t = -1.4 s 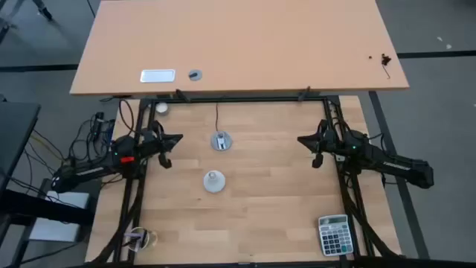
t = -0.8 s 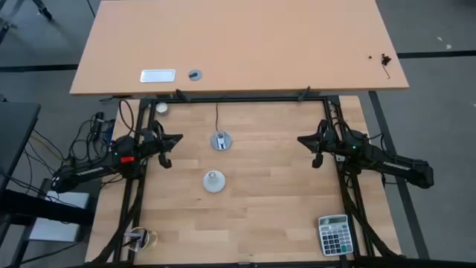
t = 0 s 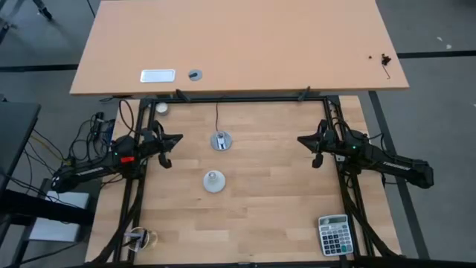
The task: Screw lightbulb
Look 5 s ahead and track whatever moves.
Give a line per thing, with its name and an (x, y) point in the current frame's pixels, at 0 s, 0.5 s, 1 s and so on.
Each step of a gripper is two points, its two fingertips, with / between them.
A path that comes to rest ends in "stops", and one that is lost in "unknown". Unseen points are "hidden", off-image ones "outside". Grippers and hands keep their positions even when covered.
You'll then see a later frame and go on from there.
robot's right gripper: (297, 139)/(297, 137) (297, 139)/(297, 137) (298, 137)/(298, 136) (305, 129)/(305, 128) (294, 138)/(294, 136) (272, 147)/(272, 144) (243, 164)/(243, 157) (222, 173)/(222, 162) (215, 182)/(216, 168) (207, 184)/(208, 170) (204, 179)/(205, 172)

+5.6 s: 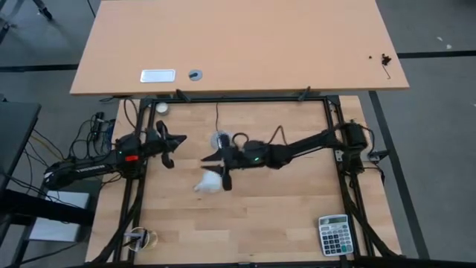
white lightbulb: (209, 182) (190, 200) (189, 199) (186, 197) (184, 194) (181, 190) (176, 191) (173, 191) (172, 192) hidden hidden
robot's left gripper: (186, 136)/(186, 137) (187, 140)/(187, 140) (193, 148)/(193, 148) (194, 145)/(194, 145) (192, 144)/(192, 144) (192, 146)/(192, 146) (192, 154)/(192, 154) (184, 168)/(184, 168) (178, 198)/(178, 198) (173, 203)/(171, 207) (177, 196)/(172, 202)
robot's right gripper: (201, 166)/(201, 159) (213, 156)/(213, 154) (218, 166)/(218, 166) (196, 199)/(196, 198) (185, 202)/(185, 202) (202, 174)/(202, 173) (201, 190)/(201, 189) (206, 190)/(206, 190) (215, 191)/(215, 191) (218, 192)/(218, 191) (220, 192)/(220, 191)

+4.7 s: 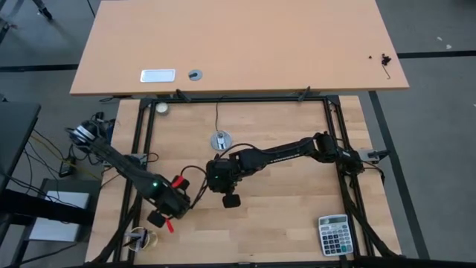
white lightbulb: hidden hidden (178, 191) (183, 191) (188, 191) (191, 191) (193, 191) (195, 190) (206, 187) (221, 193) (236, 203)
robot's left gripper: (178, 202)/(174, 208) (179, 194)/(173, 199) (181, 194)/(175, 199) (175, 203)/(175, 203) (177, 202)/(177, 202) (178, 200)/(178, 200) (180, 200)/(180, 200) (185, 201)/(185, 201) (205, 194)/(205, 194) (220, 181)/(220, 181) (221, 180)/(221, 180)
robot's right gripper: (218, 192)/(218, 191) (220, 192)/(220, 191) (222, 192)/(222, 191) (227, 191)/(227, 190) (234, 186)/(234, 186) (238, 189)/(238, 189) (243, 189)/(243, 189) (250, 186)/(250, 186) (249, 181)/(249, 181) (250, 181)/(250, 180) (252, 190)/(252, 190)

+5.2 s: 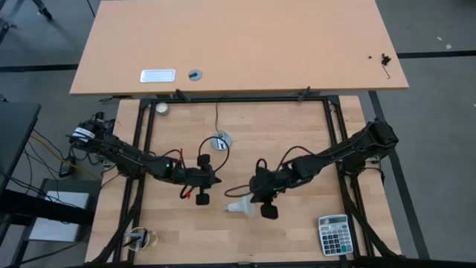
white lightbulb: (242, 206) (236, 229) (213, 236) (196, 226) (192, 208) (192, 191) (196, 186) (198, 185) (199, 184) (201, 182) (202, 180)
robot's left gripper: (221, 180)/(221, 180) (221, 180)/(221, 180) (221, 181)/(221, 181) (206, 190)/(206, 190) (188, 199)/(188, 199) (185, 199)/(185, 199) (187, 200)/(187, 200) (191, 202)/(191, 202) (201, 198)/(201, 198) (207, 192)/(207, 192) (210, 190)/(210, 190)
robot's right gripper: (251, 202)/(251, 202) (252, 206)/(252, 206) (248, 202)/(248, 202) (239, 197)/(239, 196) (216, 198)/(215, 195) (200, 201)/(201, 192) (202, 190)/(206, 181) (206, 190)/(209, 181) (213, 188)/(216, 179) (206, 189)/(210, 180) (206, 186)/(210, 176)

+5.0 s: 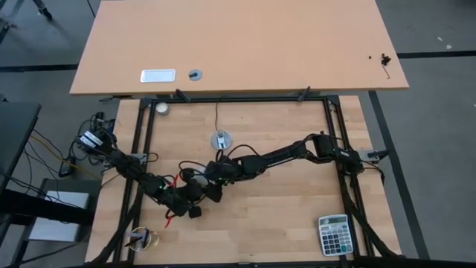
white lightbulb: (202, 180) (202, 179) (202, 179) (203, 180) (205, 183) (208, 183) (206, 176) (205, 168) (205, 157) (205, 144) (206, 135)
robot's left gripper: (210, 190)/(210, 190) (210, 196)/(210, 196) (195, 179)/(195, 179) (190, 178)/(190, 178) (193, 181)/(193, 181) (197, 185)/(197, 185) (200, 184)/(200, 184) (194, 164)/(194, 164) (187, 152)/(187, 152) (189, 142)/(189, 142) (194, 136)/(194, 136)
robot's right gripper: (206, 186)/(210, 176) (206, 186)/(210, 175) (205, 185)/(209, 175) (205, 189)/(208, 177) (206, 192)/(208, 181) (208, 192)/(209, 181) (211, 191)/(211, 184) (207, 179)/(207, 171) (203, 151)/(204, 142) (200, 149)/(201, 140) (205, 145)/(206, 137)

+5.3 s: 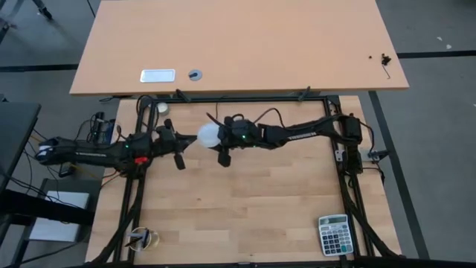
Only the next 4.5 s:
white lightbulb: (210, 136) (226, 129) (226, 124) (226, 124) (217, 124) (219, 127) (220, 139) (221, 142) stops
round silver lamp socket with cord: hidden (221, 141) (221, 141) (221, 141) (221, 141) (222, 141) (222, 153) stops
robot's left gripper: (197, 135)/(197, 135) (198, 130)/(198, 130) (205, 128)/(205, 128) (205, 126)/(205, 126) (205, 126)/(205, 126) (205, 127)/(205, 127) (207, 131)/(207, 131) (217, 133)/(217, 133) (223, 137)/(223, 137) (222, 140)/(222, 140)
robot's right gripper: (207, 146)/(208, 138) (217, 134)/(220, 128) (217, 127)/(221, 121) (217, 128)/(220, 122) (212, 129)/(215, 123) (215, 134)/(218, 128) (215, 152)/(218, 146) stops

